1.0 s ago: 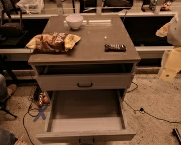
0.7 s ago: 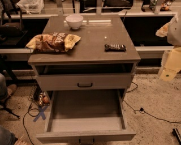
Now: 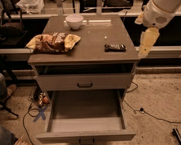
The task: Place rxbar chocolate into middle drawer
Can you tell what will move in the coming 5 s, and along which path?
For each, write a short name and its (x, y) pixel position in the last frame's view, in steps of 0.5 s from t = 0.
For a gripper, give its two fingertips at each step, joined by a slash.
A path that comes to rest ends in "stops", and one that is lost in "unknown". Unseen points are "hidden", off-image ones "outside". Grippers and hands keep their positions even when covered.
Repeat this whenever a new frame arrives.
black chocolate rxbar: (115, 48) (115, 48) (115, 48) (115, 48) (115, 48) (115, 48) (115, 48) (116, 47) (116, 46) (118, 44) (126, 37)
robot gripper with yellow fingers: (141, 57)/(135, 22) (130, 50)/(127, 21) (123, 48)/(125, 22) (119, 51)/(123, 27) (116, 53)/(120, 31) (113, 54)/(117, 34) (112, 54)/(115, 38) (112, 53)/(113, 42) (113, 49)/(113, 45) (115, 47)/(115, 42) (121, 39)/(121, 34)

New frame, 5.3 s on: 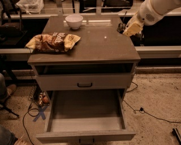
black chocolate rxbar: (130, 32) (128, 47) (128, 58) (127, 68) (116, 87) (105, 103) (103, 105) (95, 109) (89, 113) (84, 115) (80, 117)
robot gripper with yellow fingers: (125, 35)/(126, 29) (123, 49)/(124, 43) (122, 61)/(123, 55) (122, 70)/(123, 64) (111, 89)/(112, 83) (100, 105)/(102, 99) (98, 106)/(99, 101) (91, 111)/(93, 106) (85, 114)/(87, 109) (80, 116)/(82, 112) (77, 119)/(80, 111)

